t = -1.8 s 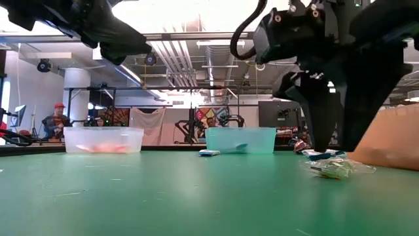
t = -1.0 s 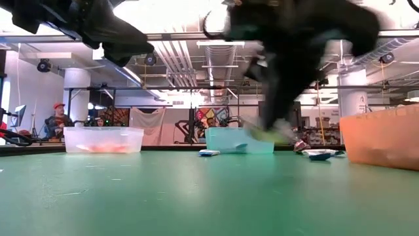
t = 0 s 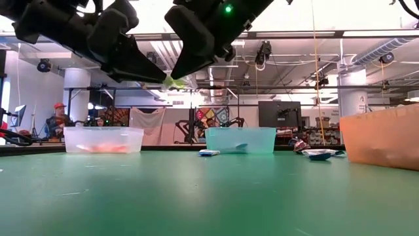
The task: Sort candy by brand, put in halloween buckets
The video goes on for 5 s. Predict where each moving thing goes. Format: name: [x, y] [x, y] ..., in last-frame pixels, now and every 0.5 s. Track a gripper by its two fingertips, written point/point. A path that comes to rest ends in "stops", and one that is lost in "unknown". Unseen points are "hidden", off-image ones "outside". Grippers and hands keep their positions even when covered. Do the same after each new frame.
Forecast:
green candy in clear wrapper: [179, 83] [175, 81] [162, 83] [110, 101] [107, 123] [101, 145] stops
blue and white candy bar: [318, 155] [318, 155] [318, 155] [318, 155] [318, 155] [318, 155] [318, 155] [318, 155] [318, 155] [313, 149] [298, 145]
robot's left gripper: [164, 80]/[164, 77] [164, 77]/[164, 77] [155, 78]/[155, 78] [109, 97]/[109, 97] [106, 119]/[106, 119] [107, 120]/[109, 121] [141, 92]/[143, 90] [145, 73]/[147, 71] [147, 75]/[149, 74] [148, 75]/[150, 74] [150, 73]/[152, 71]
robot's right gripper: [174, 75]/[174, 75] [172, 75]/[172, 75] [177, 56]/[185, 58] [192, 45]/[201, 49] [200, 54]/[209, 58] [235, 88]/[247, 92] [278, 118]/[291, 118] [296, 137]/[310, 135] [301, 146]/[314, 144] [300, 159]/[314, 158] [288, 158]/[293, 158]

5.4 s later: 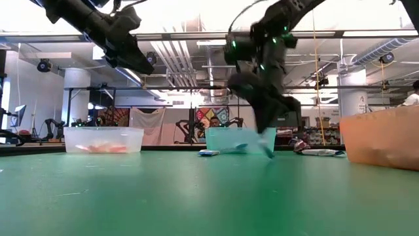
blue and white candy bar: [264, 147] [240, 155] [240, 155] [240, 155] [244, 152] [234, 154] [232, 155] [232, 155] [232, 155] [235, 155] [236, 153]
robot's left gripper: [151, 72]/[152, 70] [148, 64]/[147, 59] [149, 66]/[148, 62] [150, 74]/[149, 71] [150, 74]/[150, 71] [150, 74]/[150, 70] [147, 70]/[146, 66] [154, 79]/[152, 76] [155, 76]/[154, 73] stops
robot's right gripper: [261, 135]/[261, 135] [234, 106]/[234, 106] [242, 135]/[243, 135] [228, 156]/[242, 156] [231, 155]/[234, 155] [225, 126]/[225, 126] [228, 98]/[229, 98] [230, 130]/[233, 130] [220, 145]/[239, 146] [220, 161]/[233, 161] [224, 157]/[227, 157]

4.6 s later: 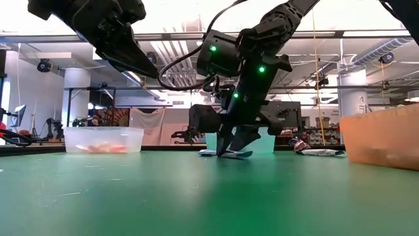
blue and white candy bar: [236, 155] [236, 153] [242, 155] [242, 155] [230, 156] [219, 157] [219, 157] [220, 157] [223, 149] [215, 143] [222, 108]
robot's left gripper: [156, 75]/[155, 73] [156, 76]/[155, 73] [157, 76]/[156, 73] [165, 78]/[162, 75] [171, 71]/[168, 68] [176, 102]/[172, 101] [203, 134]/[202, 135] [202, 156]/[202, 156] [201, 159]/[201, 159] [195, 128]/[195, 128] [170, 90]/[170, 90]
robot's right gripper: [222, 161]/[230, 161] [225, 153]/[227, 153] [223, 137]/[223, 137] [246, 140]/[251, 139] [229, 154]/[235, 152] [215, 137]/[218, 137] [227, 141]/[233, 140] [222, 166]/[233, 162] [226, 167]/[229, 165] [224, 162]/[225, 162] [228, 120]/[229, 121]

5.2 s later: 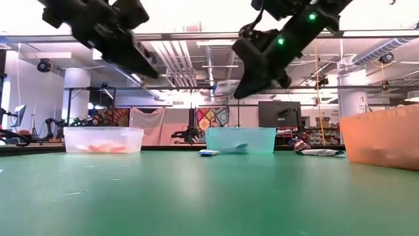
blue and white candy bar: [227, 88] [254, 111] [242, 146] [234, 149] stops
orange candy in clear wrapper: hidden hidden hidden hidden hidden hidden hidden hidden [118, 110] [109, 143] [111, 146]
robot's left gripper: [157, 76]/[157, 76] [143, 69]/[143, 69] [141, 75]/[141, 75] [77, 96]/[77, 96] outside outside outside [84, 104]/[84, 104] [121, 107]/[121, 107] [106, 123]/[108, 123] [117, 110]/[120, 111]
robot's right gripper: [235, 98]/[236, 99] [256, 115]/[257, 115] [254, 114]/[261, 116] [251, 94]/[257, 99] [251, 83]/[257, 88] [250, 83]/[256, 89] [250, 80]/[256, 87] [250, 80]/[257, 86] [249, 80]/[256, 86] [250, 80]/[256, 86] [255, 81]/[263, 87]

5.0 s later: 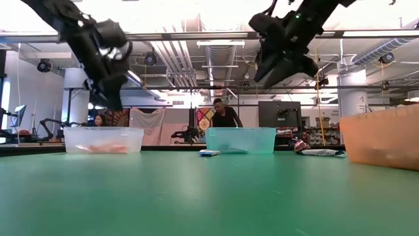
blue and white candy bar: [323, 153] [323, 153] [322, 153] [320, 153] [315, 151] [262, 116] [240, 132] [235, 148] stops
robot's left gripper: [117, 110]/[120, 111] [130, 71]/[130, 68] [128, 62]/[128, 59] [130, 64]/[130, 61] [132, 69]/[132, 67] [134, 68]/[135, 66] [140, 64]/[141, 60] [147, 72]/[148, 68] [173, 89]/[175, 85] [102, 84]/[83, 69] outside
robot's right gripper: [255, 81]/[263, 87] [311, 121]/[317, 119] [315, 141]/[324, 138] [318, 154]/[325, 152] [316, 155]/[318, 154] [263, 119]/[263, 119] [234, 100]/[237, 100] [231, 99]/[240, 101] [240, 82]/[248, 85] [244, 68]/[251, 72] [246, 69]/[253, 74]

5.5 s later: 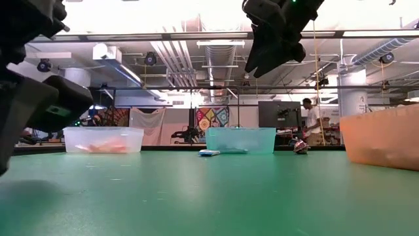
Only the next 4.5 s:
green candy in clear wrapper: hidden hidden [54, 117] [122, 94] [115, 114] [110, 137] [108, 143] stops
brown wrapped candy bar: [301, 147] [301, 147] [301, 147] [301, 147] [301, 147] [301, 147] [301, 147] [301, 147] [301, 145] [304, 138]
robot's left gripper: outside outside [57, 108]/[57, 108] [124, 86]/[124, 86] [108, 111]/[108, 111] [108, 123]/[110, 124] [125, 102]/[127, 101] [134, 79]/[134, 76] [139, 78]/[140, 76] [141, 79]/[142, 77]
robot's right gripper: [247, 71]/[254, 76] [247, 71]/[254, 76] [247, 71]/[255, 76] [247, 72]/[255, 76] [247, 72]/[255, 76] [247, 73]/[256, 77] [282, 105]/[294, 105] [300, 132]/[309, 130] [299, 142]/[305, 142] [303, 142]/[303, 142]

